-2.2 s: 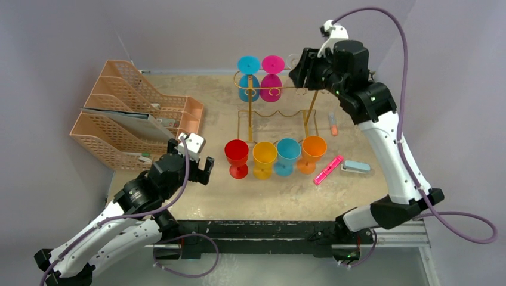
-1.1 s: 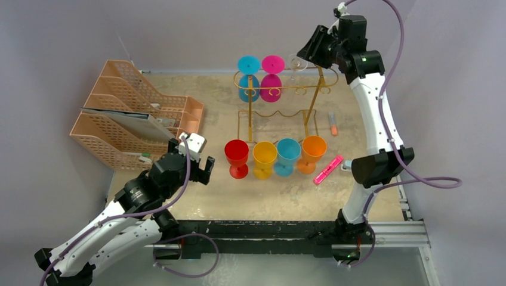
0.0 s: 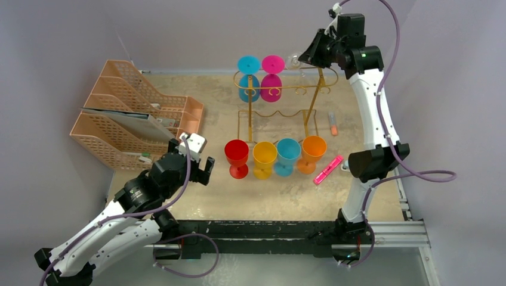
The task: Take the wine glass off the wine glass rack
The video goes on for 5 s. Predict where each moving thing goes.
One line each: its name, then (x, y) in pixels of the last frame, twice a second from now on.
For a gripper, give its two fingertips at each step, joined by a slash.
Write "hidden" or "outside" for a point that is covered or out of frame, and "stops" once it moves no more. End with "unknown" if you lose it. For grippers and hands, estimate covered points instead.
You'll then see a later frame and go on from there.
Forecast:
clear wine glass: (300, 73) (302, 72) (302, 70) (304, 68) (304, 67) (304, 65) (302, 59) (305, 58) (308, 58) (311, 58) (315, 90)
robot's right gripper: (301, 59)/(302, 59) (301, 58)/(301, 58) (303, 56)/(303, 56) (306, 56)/(306, 56) (306, 52)/(306, 52) (308, 49)/(308, 49) (307, 42)/(307, 42) (305, 38)/(305, 38) (303, 39)/(303, 39) (314, 59)/(314, 59) (320, 95)/(320, 95)

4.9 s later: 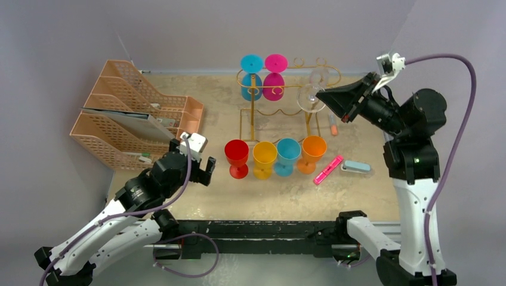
clear wine glass: (315, 85) (308, 113) (297, 136) (295, 138) (275, 143) (271, 142) (268, 141) (268, 139) (268, 143) (265, 149) (262, 154)
robot's left gripper: (189, 153)/(213, 165) (198, 144)/(220, 158) (234, 145)/(249, 164) (258, 141)/(265, 159) (266, 146)/(270, 158) (269, 153)/(270, 156) (270, 154)/(270, 156) (270, 155)/(270, 156) (269, 160)/(269, 161) (256, 177)/(256, 179) (251, 187)/(251, 188)
robot's right gripper: (319, 91)/(319, 91) (313, 124)/(313, 124) (307, 136)/(307, 136) (303, 134)/(303, 134) (279, 141)/(279, 141) (276, 139)/(276, 139) (273, 142)/(273, 142) (272, 144)/(272, 144) (273, 152)/(275, 143) (283, 141)/(292, 132) (275, 142)/(289, 134)

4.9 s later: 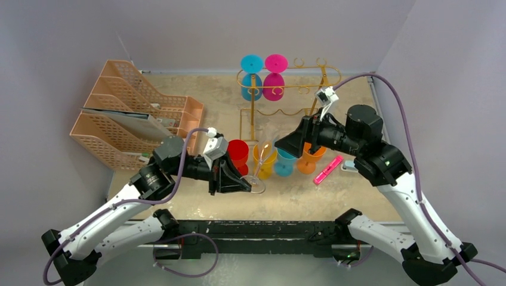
clear wine glass: (263, 155) (255, 152) (258, 160) (261, 166) (262, 169) (263, 172) (263, 173) (262, 174) stops
robot's left gripper: (252, 187)/(251, 188) (242, 190)/(241, 192) (240, 198)/(239, 200) (240, 204)/(240, 205) (237, 208)/(236, 210) (237, 206)/(236, 207) (236, 204)/(235, 205) (235, 202)/(234, 204) (232, 202)/(232, 204) stops
robot's right gripper: (276, 142)/(289, 134) (286, 127)/(301, 128) (287, 117)/(292, 121) (282, 130)/(282, 132) (278, 148)/(277, 148) (277, 149)/(275, 149) (274, 154)/(273, 154) (272, 155)/(271, 155) stops

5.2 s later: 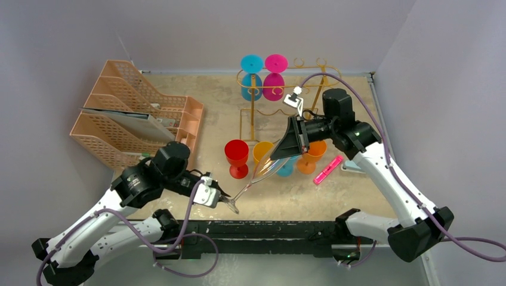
clear wine glass: (259, 175) (260, 176) (262, 175) (273, 175) (296, 179) (306, 178) (307, 175) stops
robot's left gripper: (231, 197)/(230, 199) (231, 189)/(228, 199) (232, 177)/(228, 203) (229, 165)/(231, 194) (218, 148)/(235, 170) (215, 142)/(235, 161) (214, 140)/(235, 158) (205, 134)/(228, 145) (199, 135)/(222, 148) stops
robot's right gripper: (270, 159)/(270, 158) (270, 160)/(270, 160) (271, 161)/(271, 161) (275, 162)/(275, 161) (299, 170)/(300, 169) (312, 169)/(313, 168) (307, 168)/(308, 168) (303, 170)/(303, 169) stops

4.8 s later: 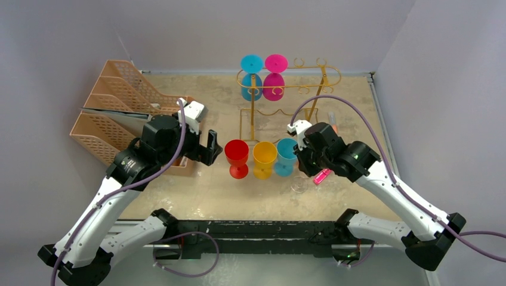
robot's left gripper: (198, 136)/(221, 148) (198, 137)/(222, 149) (201, 139)/(224, 151) (204, 142)/(225, 155) (206, 145)/(226, 159) (206, 145)/(226, 160) (207, 145)/(227, 160) (207, 145)/(227, 160) (208, 146)/(227, 161) stops
robot's right gripper: (300, 167)/(301, 167) (299, 166)/(303, 163) (299, 155)/(308, 150) (284, 115)/(295, 112) (286, 70)/(298, 73) (286, 62)/(294, 66) (284, 59)/(290, 63) (281, 62)/(284, 63) (280, 61)/(280, 61) (280, 58)/(280, 58) (283, 54)/(283, 54)

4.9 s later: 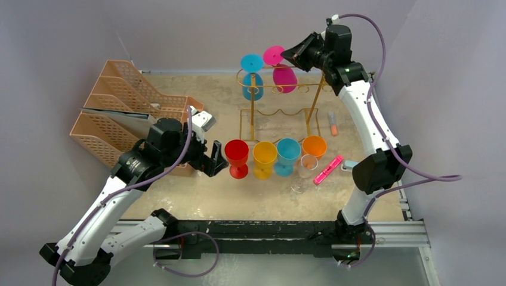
pink wine glass: (281, 70) (278, 70) (277, 66) (280, 66) (284, 67) (286, 73) (287, 108) (280, 122) (270, 125) (260, 127) (257, 134)
robot's left gripper: (208, 149)/(228, 163) (209, 149)/(228, 163) (207, 149)/(227, 162) (207, 149)/(227, 163) (201, 145)/(223, 158) (201, 142)/(223, 154) (204, 142)/(225, 154) (216, 143)/(230, 159) (235, 145)/(241, 160) (243, 147)/(246, 157) (253, 136)/(256, 143)
robot's right gripper: (283, 54)/(283, 54) (283, 54)/(283, 54) (284, 48)/(284, 48) (282, 38)/(282, 38) (287, 37)/(287, 37) (294, 76)/(294, 76) (300, 114)/(300, 114) (290, 119)/(290, 119) (270, 123)/(270, 123) (268, 120)/(268, 120) (264, 128)/(264, 128)

